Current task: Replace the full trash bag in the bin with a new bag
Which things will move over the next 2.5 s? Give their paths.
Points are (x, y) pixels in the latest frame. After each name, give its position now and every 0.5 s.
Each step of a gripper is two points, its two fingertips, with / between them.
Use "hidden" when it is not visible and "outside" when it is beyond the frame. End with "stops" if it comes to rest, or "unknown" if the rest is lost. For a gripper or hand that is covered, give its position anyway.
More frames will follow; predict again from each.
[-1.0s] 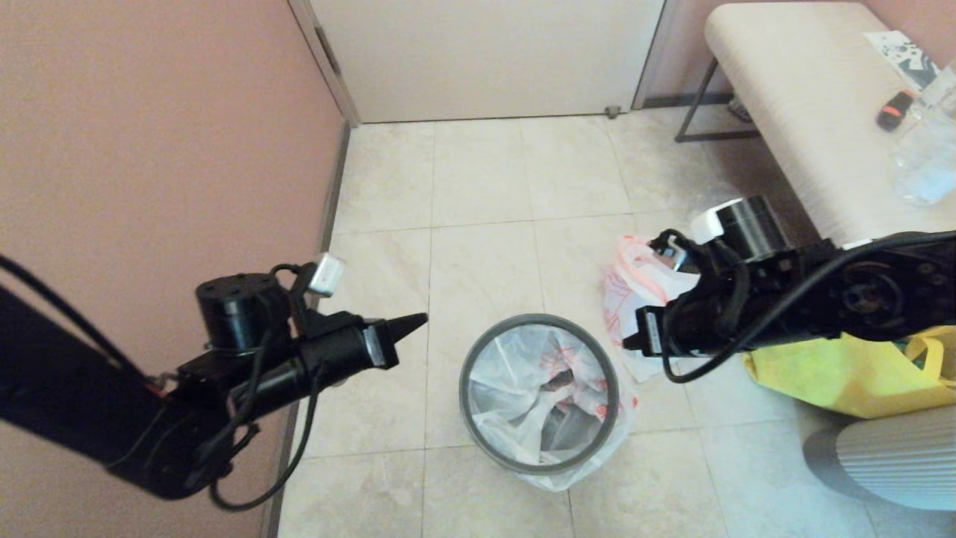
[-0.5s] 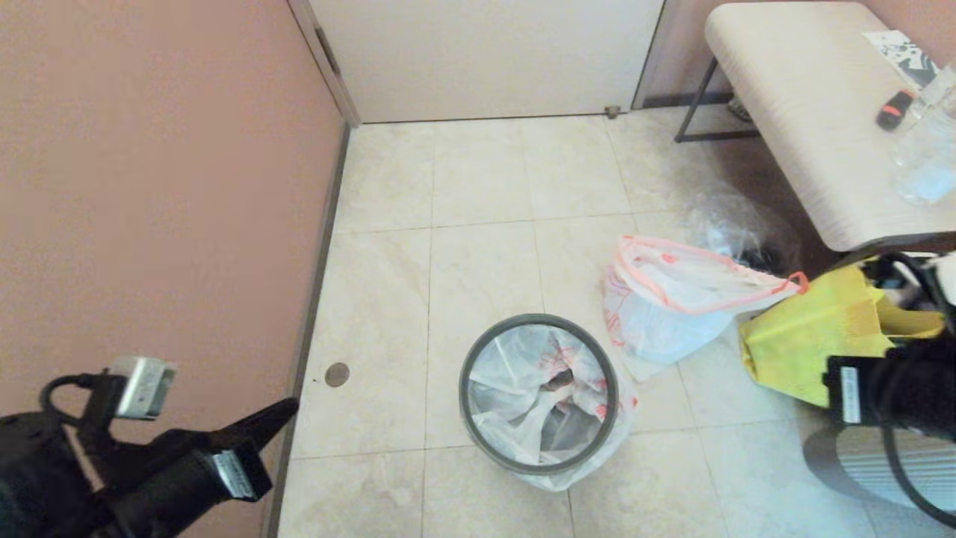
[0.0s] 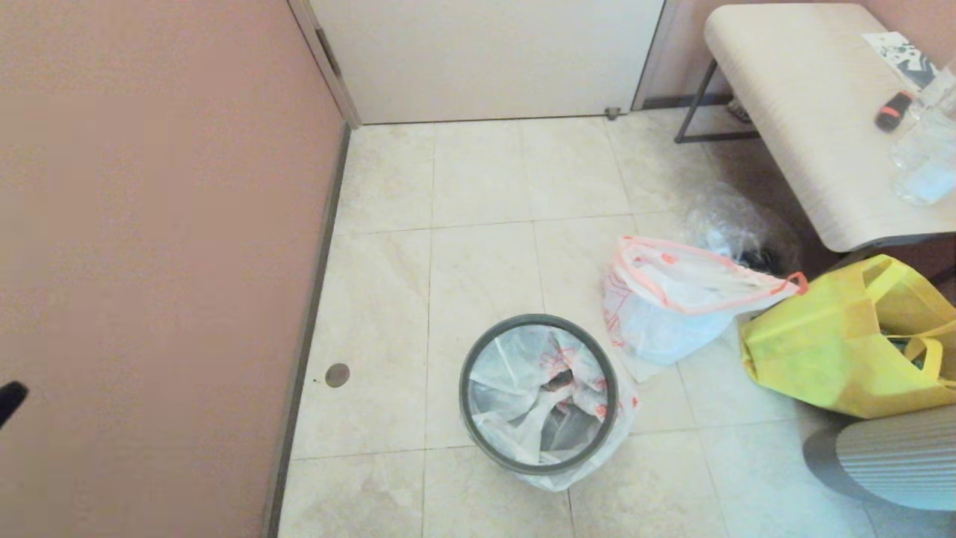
robot's left gripper: (8, 393)/(10, 392) outside outside outside outside outside

